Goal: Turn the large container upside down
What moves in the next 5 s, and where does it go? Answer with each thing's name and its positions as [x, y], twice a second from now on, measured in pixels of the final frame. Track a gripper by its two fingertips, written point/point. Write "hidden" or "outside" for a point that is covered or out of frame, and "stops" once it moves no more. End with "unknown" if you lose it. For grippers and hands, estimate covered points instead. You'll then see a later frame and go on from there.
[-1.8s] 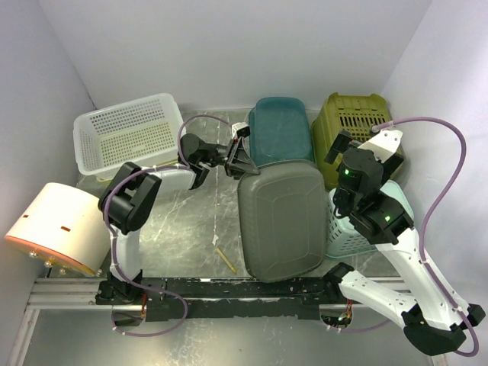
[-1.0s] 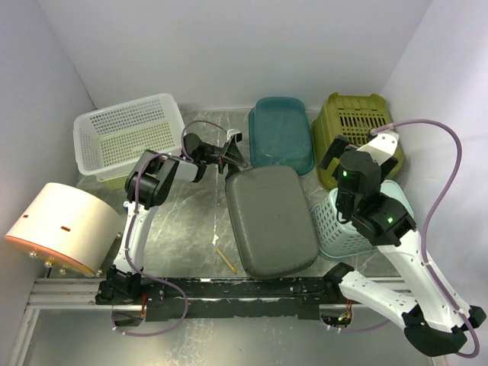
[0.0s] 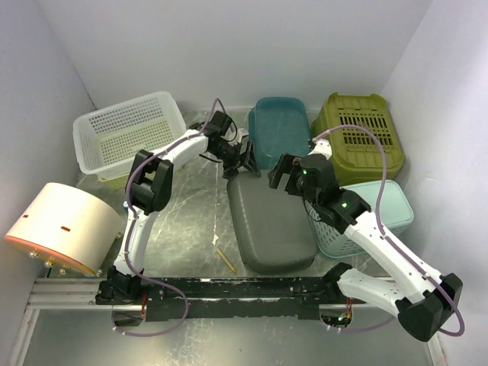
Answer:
white perforated basket: [130, 134] [130, 134] [130, 134] [130, 134] [130, 134] [130, 134] [130, 134] [130, 134] [130, 134] [128, 130] [143, 113]
pale yellow-green shallow basket: [137, 158] [137, 158] [137, 158] [137, 158] [137, 158] [137, 158] [137, 158] [137, 158] [137, 158] [137, 152] [137, 146]
mint green basket: [361, 218] [361, 218] [361, 218] [361, 218] [361, 218] [361, 218] [369, 219] stops
robot's left gripper: [245, 183]/[261, 176] [241, 170]/[259, 169] [250, 165]/[268, 173] [222, 155]/[243, 158] [220, 224]/[242, 228] [228, 220]/[250, 226] [247, 200]/[266, 210] [196, 140]/[221, 144] [178, 117]/[203, 122] [174, 131]/[188, 134] [179, 115]/[182, 116]
robot's right gripper: [270, 173]/[297, 179] [275, 170]/[301, 175] [275, 161]/[302, 166] [280, 156]/[307, 163] [278, 162]/[306, 169] [280, 164]/[307, 171] [281, 165]/[309, 172] [282, 162]/[309, 170] [279, 159]/[307, 166] [279, 159]/[306, 166] [275, 161]/[303, 167]

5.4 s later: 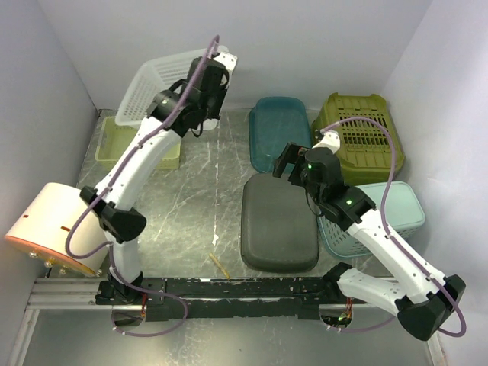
white perforated basket: [171, 90] [210, 100] [220, 113] [216, 121] [217, 139] [185, 142] [182, 155] [188, 157] [191, 158] [196, 166] [199, 162]
robot's left gripper: [209, 102]/[212, 103] [213, 104]/[215, 104] [209, 100]/[210, 99] [195, 100]/[195, 98] [191, 116]/[191, 114] [156, 115]/[162, 97] [134, 115]/[150, 100] [126, 110]/[148, 100] [136, 163]/[157, 152] [163, 172]/[179, 162] [173, 148]/[189, 141]
robot's right gripper: [276, 160]/[303, 167] [288, 156]/[316, 164] [284, 157]/[312, 164] [278, 157]/[306, 163] [272, 158]/[300, 163] [274, 159]/[302, 164] [274, 160]/[302, 166] [254, 166]/[280, 166] [218, 128]/[237, 127] [213, 154]/[227, 152] [219, 162]/[231, 162]

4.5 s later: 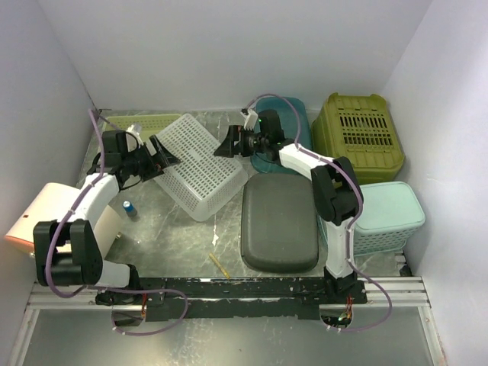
white perforated basket: [196, 166] [199, 162] [204, 154] [213, 161] [209, 183] [204, 185] [205, 181] [209, 155] [212, 141] [213, 136] [213, 135]
robot's left gripper: [164, 171]/[180, 161] [175, 145]/[192, 138] [196, 125]/[214, 123] [195, 139]/[213, 136] [182, 149]/[203, 147] [171, 173]/[194, 169] [154, 156]/[179, 150] [156, 155]/[181, 151] [162, 162]/[186, 159] [156, 165]/[180, 161] [157, 147]/[176, 142]
robot's right gripper: [214, 154]/[228, 153] [220, 163]/[232, 163] [222, 166]/[235, 168] [233, 146]/[246, 146] [225, 170]/[241, 162] [194, 234]/[209, 217] [188, 236]/[206, 221] [197, 195]/[217, 186] [198, 174]/[219, 170] [204, 170]/[225, 168] [231, 176]/[254, 172]

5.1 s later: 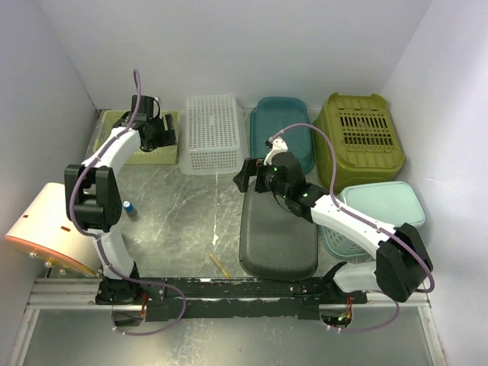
pale yellow-green shallow basket: [136, 136] [137, 136] [137, 136] [144, 135] [164, 125] [200, 148] [203, 209] [195, 221] [192, 220] [189, 219] [189, 206]
robot's left gripper: [157, 147]/[177, 144] [144, 147]/[167, 139] [133, 161]/[150, 146] [134, 158]/[135, 156] [124, 125]/[124, 125] [176, 153]/[176, 153] [177, 203]/[177, 203] [157, 188]/[182, 186] [210, 211]/[235, 215] [224, 221]/[226, 221] [215, 198]/[215, 198]
robot's right gripper: [235, 178]/[258, 175] [240, 187]/[263, 184] [239, 192]/[262, 187] [237, 195]/[260, 191] [228, 176]/[251, 173] [262, 137]/[292, 140] [284, 149]/[314, 155] [280, 153]/[310, 158] [283, 154]/[313, 159] [289, 154]/[320, 159] [303, 148]/[335, 154]

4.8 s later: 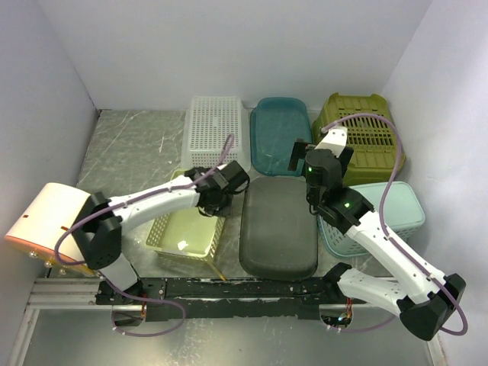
pale yellow-green shallow basket: [188, 216] [191, 184] [212, 181] [223, 208] [221, 227] [215, 218] [227, 224] [219, 226] [210, 226] [207, 218] [199, 198]
robot's left gripper: [221, 214]/[221, 214] [204, 174]/[204, 174] [209, 172]/[209, 172] [219, 194]/[219, 194] [218, 210]/[218, 210] [197, 196]/[198, 189] [175, 211]/[183, 200] [154, 175]/[168, 168] [119, 116]/[137, 105] [121, 120]/[137, 109] [126, 107]/[141, 97]
robot's right gripper: [300, 151]/[332, 156] [302, 148]/[334, 154] [299, 149]/[331, 154] [295, 149]/[326, 154] [291, 150]/[323, 154] [290, 151]/[321, 155] [281, 154]/[311, 157] [238, 186]/[266, 181] [166, 231]/[192, 216] [176, 235]/[179, 234] [165, 201]/[166, 201]

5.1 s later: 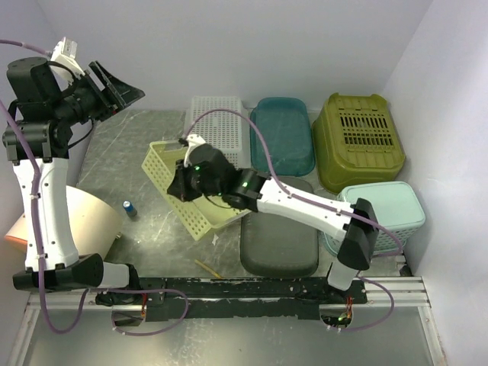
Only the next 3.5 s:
pale yellow-green shallow basket: [196, 189] [166, 195] [174, 206] [181, 204] [190, 201] [186, 210] stops
robot's left gripper: [129, 101]/[142, 92] [132, 99]/[144, 89] [133, 100]/[145, 90] [134, 103]/[146, 92] [136, 104]/[148, 94] [136, 106]/[148, 95] [137, 113]/[149, 104] [140, 141]/[160, 132]
robot's right gripper: [168, 192]/[169, 192] [153, 195]/[153, 195] [169, 185]/[169, 186] [190, 174]/[189, 186] [190, 166]/[205, 178] [192, 184]/[213, 188] [204, 171]/[227, 170] [232, 175]/[258, 172]

